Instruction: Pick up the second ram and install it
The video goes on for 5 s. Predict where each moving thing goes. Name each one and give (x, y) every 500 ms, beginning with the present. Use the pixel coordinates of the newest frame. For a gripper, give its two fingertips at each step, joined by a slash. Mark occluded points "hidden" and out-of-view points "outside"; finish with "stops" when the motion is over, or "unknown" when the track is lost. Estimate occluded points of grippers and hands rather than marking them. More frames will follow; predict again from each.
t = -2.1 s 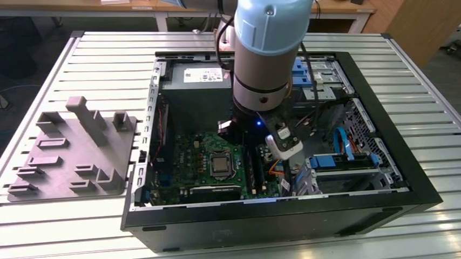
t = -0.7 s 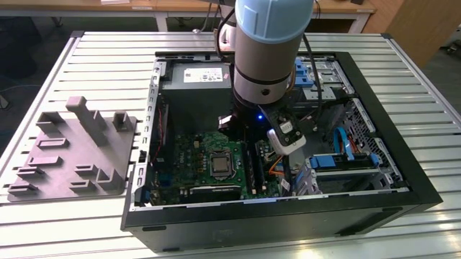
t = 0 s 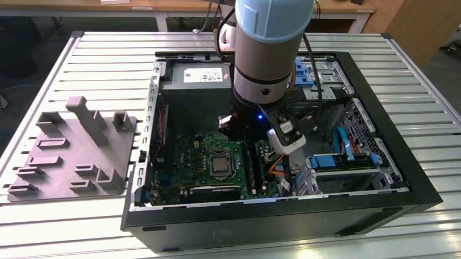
gripper: (250, 147)/(250, 147) (250, 146)/(250, 146) (250, 144)/(250, 144) (250, 144)/(250, 144) (250, 144)/(250, 144) (250, 144)/(250, 144) (250, 143)/(250, 143) (250, 140)/(249, 140) (249, 137)/(249, 137) (248, 135)/(248, 135) (247, 133)/(247, 133)

